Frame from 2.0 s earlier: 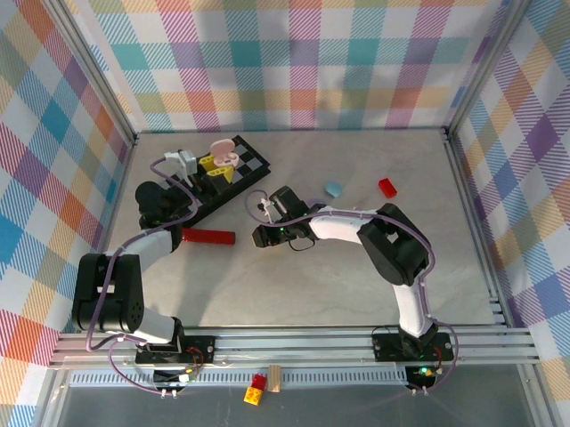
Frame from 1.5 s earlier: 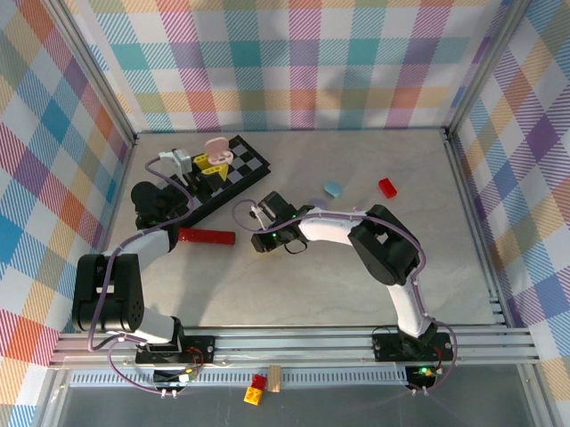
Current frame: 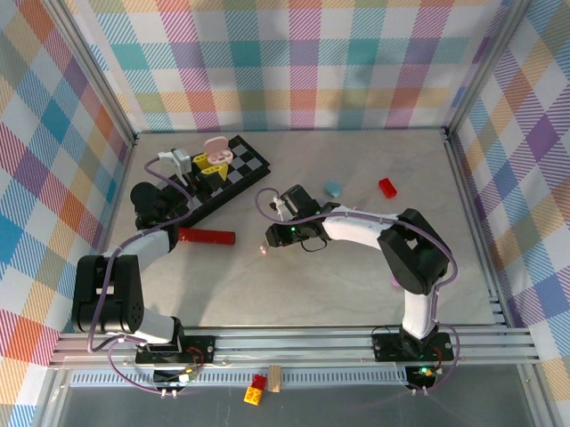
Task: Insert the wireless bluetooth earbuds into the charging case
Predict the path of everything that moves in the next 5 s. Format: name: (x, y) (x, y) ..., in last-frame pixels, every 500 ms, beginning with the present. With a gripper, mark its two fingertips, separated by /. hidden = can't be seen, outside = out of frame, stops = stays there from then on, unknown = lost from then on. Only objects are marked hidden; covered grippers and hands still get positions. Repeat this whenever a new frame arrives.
pink charging case: (217, 151) (217, 151) (217, 150) (216, 150) (205, 147) stops
robot's left gripper: (219, 157)/(225, 164) (219, 156)/(225, 164) (219, 157)/(225, 164) (219, 156)/(225, 163) (205, 152)/(212, 157) (199, 151)/(206, 156) stops
robot's right gripper: (269, 240)/(277, 238) (256, 243)/(264, 242) (257, 253)/(265, 251) (257, 259)/(265, 256) (252, 256)/(257, 248) (251, 260)/(255, 251) (253, 258)/(255, 253) (258, 255)/(260, 251) (257, 256)/(263, 249) (258, 260)/(264, 251) (262, 257)/(265, 252)

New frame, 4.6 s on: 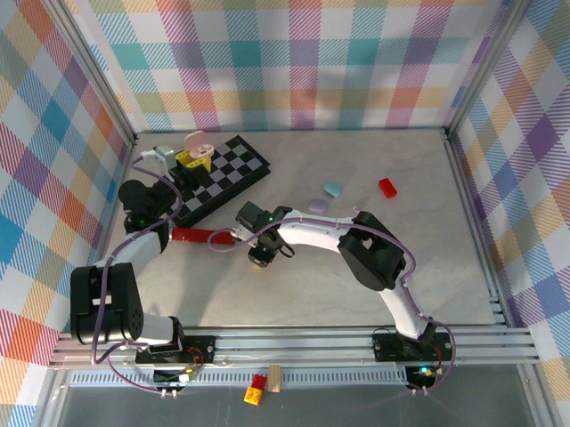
pink charging case: (199, 145) (203, 146) (207, 147) (229, 159) (233, 164) (234, 167) (234, 168) (235, 169) (246, 171) (273, 178) (294, 185)
pink earbud: hidden hidden hidden (331, 258) (331, 258) (331, 258) (332, 258) (331, 258) (325, 238) (309, 202) (300, 191)
robot's left gripper: (199, 152)/(207, 157) (200, 152)/(207, 157) (209, 153)/(216, 159) (233, 167)/(240, 174) (234, 170)/(240, 177) (234, 172)/(241, 180) (235, 173)/(241, 181) (235, 174)/(242, 181) (246, 176)/(252, 184) (270, 179)/(277, 188) (293, 189)/(299, 199)
robot's right gripper: (260, 259)/(265, 251) (263, 256)/(266, 251) (280, 247)/(283, 244) (322, 254)/(326, 253) (320, 254)/(329, 248) (322, 257)/(331, 250) (327, 259)/(334, 254) (328, 258)/(332, 255) (322, 237)/(326, 236) (313, 201)/(317, 201) (304, 191)/(306, 191)

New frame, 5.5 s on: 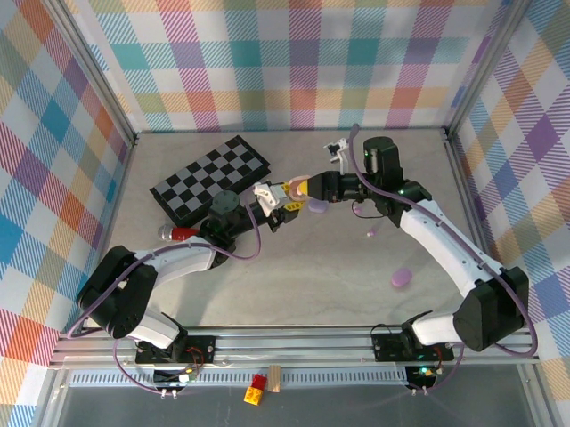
robot's left gripper: (297, 191)/(303, 201) (301, 188)/(306, 198) (301, 189)/(307, 199) (302, 190)/(308, 200) (302, 190)/(308, 200) (304, 190)/(309, 200) (304, 191)/(310, 201) (306, 193)/(311, 203) stops
robot's right gripper: (301, 188)/(303, 188) (300, 188)/(302, 188) (299, 187)/(301, 187) (300, 187)/(304, 188) (301, 186)/(307, 187) (304, 185)/(310, 184) (317, 190)/(323, 185) (306, 190)/(312, 186) (299, 193)/(304, 190) stops

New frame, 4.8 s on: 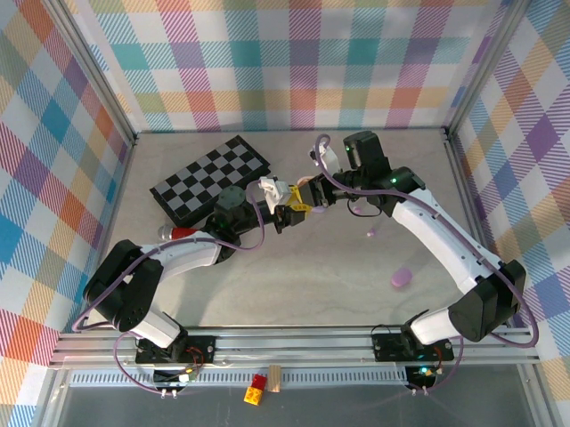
pink charging case: (308, 190) (310, 198) (308, 210) (306, 210) (303, 211) (302, 211) (302, 210) (303, 209) stops
robot's left gripper: (308, 195)/(312, 205) (310, 202)/(313, 213) (308, 212)/(310, 223) (306, 217)/(308, 228) (306, 219)/(307, 229) (306, 217)/(308, 228) (307, 214)/(308, 225) (307, 212)/(309, 223) (306, 213)/(308, 224) (306, 212)/(308, 223) (306, 208)/(308, 219)
robot's right gripper: (297, 194)/(303, 190) (302, 196)/(308, 186) (313, 222)/(314, 206) (307, 225)/(306, 212) (303, 226)/(301, 214) (302, 224)/(300, 214) (303, 226)/(303, 218) (303, 220)/(303, 212) (303, 220)/(304, 211) (304, 216)/(306, 205) (304, 207)/(313, 199)

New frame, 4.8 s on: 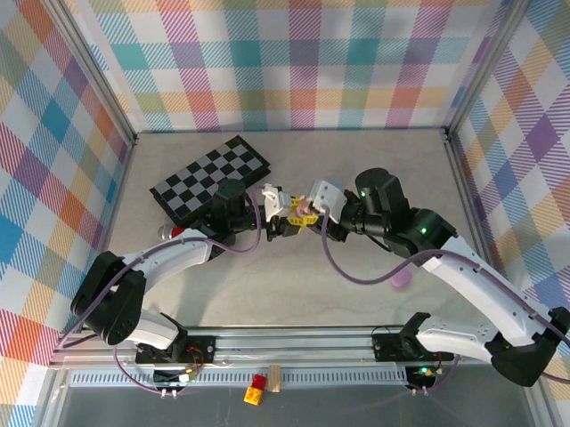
robot's right gripper: (306, 217)/(311, 204) (311, 197)/(319, 196) (305, 202)/(313, 203) (301, 202)/(308, 204) (302, 202)/(305, 203) (306, 202)/(308, 202) (305, 210)/(306, 208) (303, 212)/(305, 208) (305, 210)/(309, 201) (309, 207)/(312, 201) (304, 202)/(311, 199)

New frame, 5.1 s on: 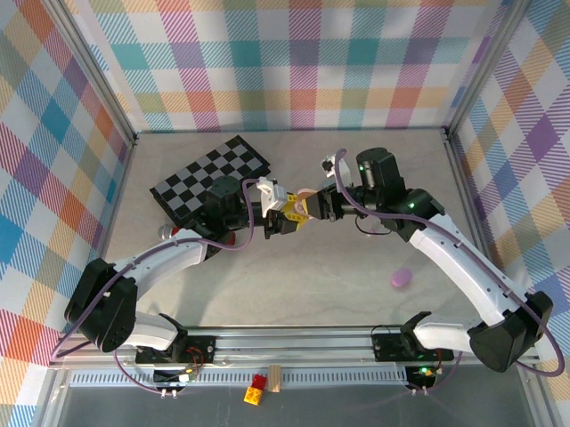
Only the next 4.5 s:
robot's right gripper: (304, 203)/(310, 199) (302, 202)/(309, 199) (300, 199)/(307, 196) (297, 198)/(304, 196) (297, 198)/(302, 196) (300, 197)/(301, 196) (300, 200)/(302, 199) (299, 205)/(300, 202) (299, 209)/(300, 206) (299, 211)/(299, 207)

